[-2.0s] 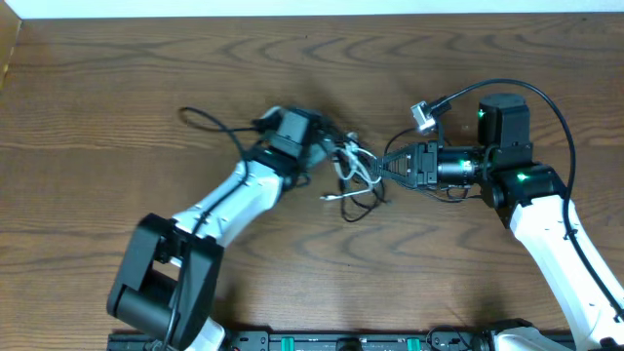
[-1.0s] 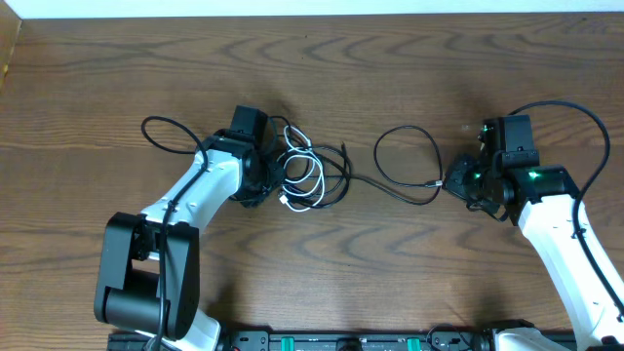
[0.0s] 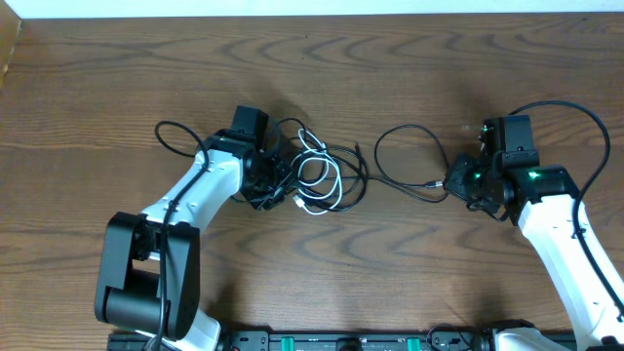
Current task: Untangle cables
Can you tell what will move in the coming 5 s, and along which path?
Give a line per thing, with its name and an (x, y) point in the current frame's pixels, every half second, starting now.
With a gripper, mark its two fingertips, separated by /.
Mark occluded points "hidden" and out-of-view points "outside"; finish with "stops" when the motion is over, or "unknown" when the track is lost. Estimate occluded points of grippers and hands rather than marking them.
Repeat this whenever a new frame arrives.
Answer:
white cable: (318, 175) (331, 179) (328, 181) (326, 181) (326, 181) (326, 181) (326, 182) (329, 185) (338, 188) (343, 189) (344, 190)
black cable: (352, 174) (362, 176) (359, 177) (357, 177) (357, 177) (357, 177) (357, 178) (358, 179) (364, 180) stops
robot's left gripper: (284, 198)/(296, 185) (290, 199)/(311, 184) (270, 152)/(310, 141) (259, 139)/(302, 130) (275, 113)/(315, 110) (291, 112)/(309, 114) (286, 140)/(289, 140) (283, 175)/(285, 175) (315, 199)/(317, 199) (323, 122)/(326, 122) (293, 128)/(295, 128)

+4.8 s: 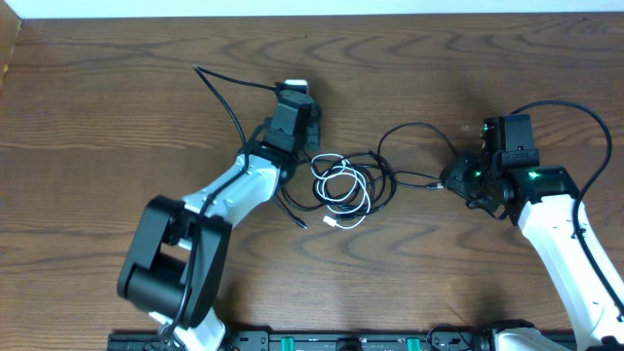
white cable: (343, 189) (344, 191) (342, 193) (341, 193) (341, 193) (339, 193) (336, 188) (327, 175) (318, 166) stops
black cable: (368, 180) (364, 182) (360, 186) (358, 186) (357, 186) (356, 186) (354, 183) (347, 177) (341, 172) stops
robot's left gripper: (300, 118)/(302, 118) (291, 160)/(292, 160) (301, 164)/(303, 164) (282, 140)/(284, 140) (271, 135)/(273, 135) (271, 138)/(272, 138) (270, 140)/(272, 140) stops
robot's right gripper: (443, 174)/(456, 182) (444, 176)/(456, 184) (429, 176)/(445, 185) (355, 167)/(371, 171) (325, 178)/(340, 181) (327, 175)/(339, 181) (332, 165)/(332, 165) (308, 147)/(308, 147) (308, 179)/(308, 179) (313, 196)/(313, 196) (320, 186)/(320, 186)

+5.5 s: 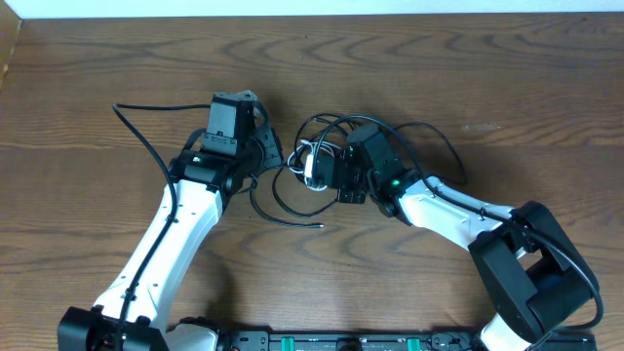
robot's left gripper: (269, 144)/(271, 143) (269, 144)/(271, 143) (269, 144)/(271, 143) (269, 144)/(271, 143) (269, 144)/(271, 143) (269, 144)/(272, 143) (269, 144)/(271, 143) (269, 144)/(271, 143) (269, 145)/(271, 145) (258, 149)/(283, 141) (249, 152)/(292, 139)
robot's right gripper: (324, 173)/(324, 170) (316, 160)/(323, 146) (311, 159)/(335, 129) (352, 139)/(352, 139) (346, 147)/(346, 147) (350, 157)/(350, 157) (346, 165)/(346, 165) (372, 153)/(372, 153) (357, 125)/(357, 125) (348, 120)/(348, 120) (329, 116)/(362, 119)

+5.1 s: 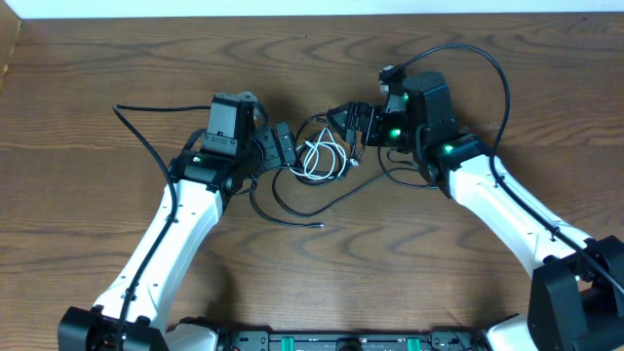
white cable: (322, 159) (321, 159) (319, 157) (319, 157) (340, 185) (350, 191) (385, 175) (418, 174) (437, 175) stops
black cable: (339, 167) (339, 167) (339, 165) (341, 163) (350, 188) (354, 194) (378, 185) (412, 183) (433, 183) stops
robot's right gripper: (330, 113)/(364, 120) (332, 111)/(343, 129) (312, 127)/(316, 139) (305, 117)/(305, 117) (345, 137)/(345, 137) (369, 155)/(369, 155) (450, 105)/(450, 105) (485, 113)/(486, 113) (415, 147)/(431, 149) (405, 162)/(419, 167) (415, 163)/(424, 169)

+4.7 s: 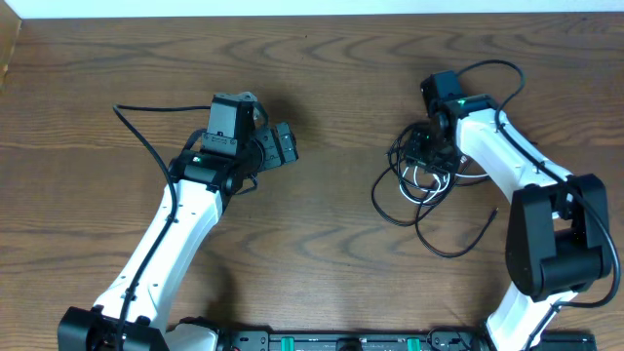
white cable: (437, 175) (437, 176) (437, 177) (429, 175) (406, 169) (386, 164) (382, 164) (379, 164) (378, 164) (374, 164) (369, 163)
black cable: (433, 183) (433, 183) (434, 183) (425, 182) (400, 182) (378, 182) stops
robot's right gripper: (411, 160)/(425, 166) (412, 164)/(422, 170) (408, 161)/(419, 170) (406, 161)/(406, 161) (382, 126)/(382, 126) (383, 125)/(383, 125) (375, 133)/(391, 134) (370, 159)/(390, 161) (378, 163)/(378, 163) (371, 151)/(371, 151) (375, 119)/(375, 119)

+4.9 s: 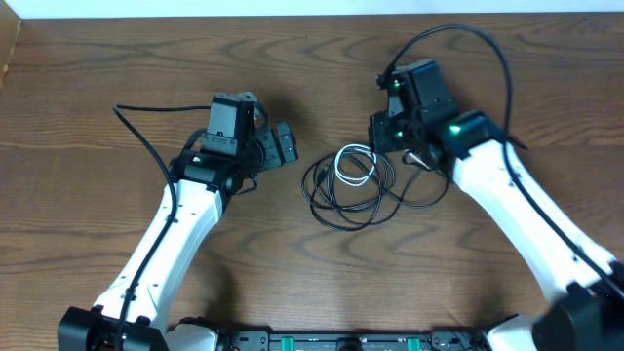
white cable: (369, 163) (373, 161) (371, 155) (371, 155) (371, 155) (371, 155) (370, 155) (356, 161) (345, 167) (342, 172) (342, 172)
black cable: (377, 179) (384, 178) (383, 177) (383, 177) (383, 177) (383, 177) (383, 178) (373, 183) (366, 188) stops
robot's right gripper: (373, 125)/(373, 125) (395, 135)/(397, 135) (394, 148)/(410, 146) (334, 150)/(348, 147) (331, 158)/(340, 156) (341, 171)/(351, 168) (344, 173)/(352, 170) (348, 179)/(348, 179) (338, 134)/(338, 134) (348, 147)/(359, 145) (325, 159)/(335, 161)

